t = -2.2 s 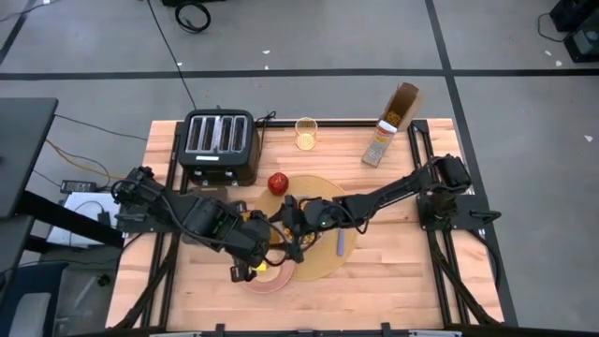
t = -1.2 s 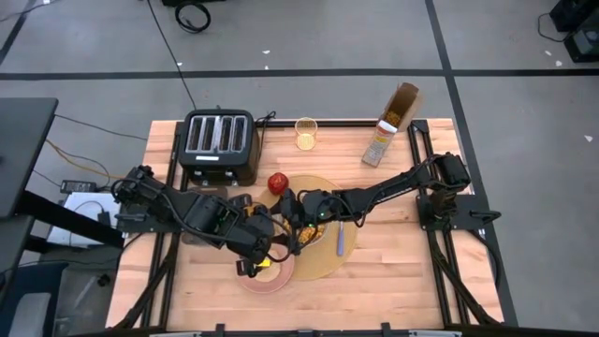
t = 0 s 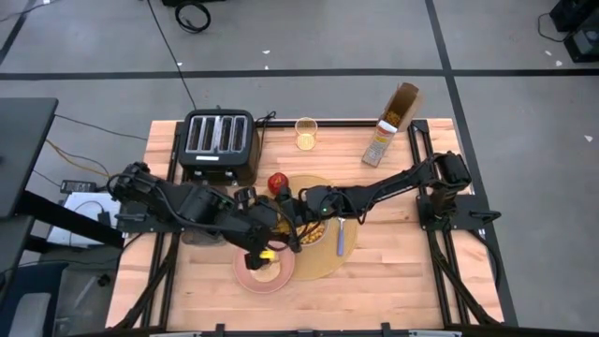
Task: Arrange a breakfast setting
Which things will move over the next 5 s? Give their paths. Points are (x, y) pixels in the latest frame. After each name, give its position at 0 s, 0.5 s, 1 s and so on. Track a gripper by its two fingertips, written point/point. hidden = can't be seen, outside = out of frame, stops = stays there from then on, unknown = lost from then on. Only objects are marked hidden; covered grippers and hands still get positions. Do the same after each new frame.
amber drinking glass: (276, 222) (300, 195) (323, 168) (322, 166) (319, 167) (320, 170) (323, 172) stops
robot's left gripper: (271, 224)/(273, 231) (246, 204)/(251, 219) (261, 210)/(268, 221) (272, 214)/(279, 225) (273, 209)/(280, 219) (271, 210)/(279, 220) (270, 218)/(277, 227) (266, 224)/(273, 233) stops
robot's right gripper: (262, 240)/(259, 215) (282, 207)/(284, 183) (312, 181)/(318, 162) (309, 177)/(316, 159) (306, 180)/(312, 162) (313, 182)/(320, 163) (310, 189)/(316, 168) (311, 184)/(318, 164) (315, 188)/(322, 168) (324, 190)/(330, 169) (339, 199)/(343, 178)

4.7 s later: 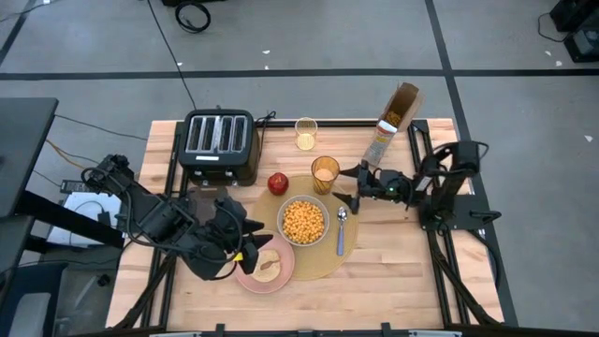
robot's left gripper: (265, 227)/(272, 236) (268, 219)/(275, 230) (271, 211)/(278, 222) (277, 196)/(284, 208) (287, 122)/(298, 132) (297, 104)/(305, 114) (284, 107)/(291, 119) (246, 130)/(251, 140) (241, 145)/(245, 154) (239, 166)/(242, 177) (228, 170)/(231, 181)
robot's right gripper: (331, 192)/(337, 172) (341, 207)/(343, 185) (355, 213)/(351, 189) (382, 192)/(374, 170) (395, 198)/(383, 172) (401, 193)/(387, 167) (394, 196)/(382, 171) (408, 187)/(398, 161) (403, 186)/(394, 164) (388, 201)/(381, 179) (386, 203)/(379, 181)

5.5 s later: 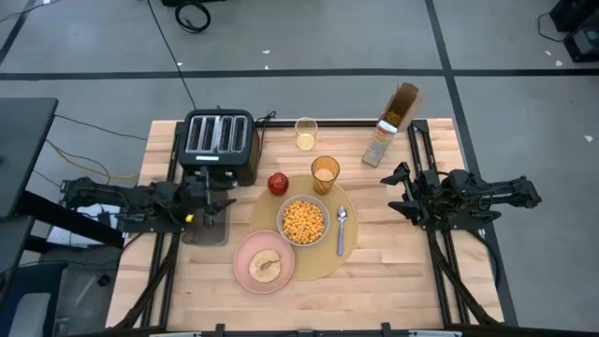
robot's right gripper: (386, 203)/(379, 180) (386, 203)/(379, 180) (376, 209)/(371, 188) (374, 203)/(371, 183) stops

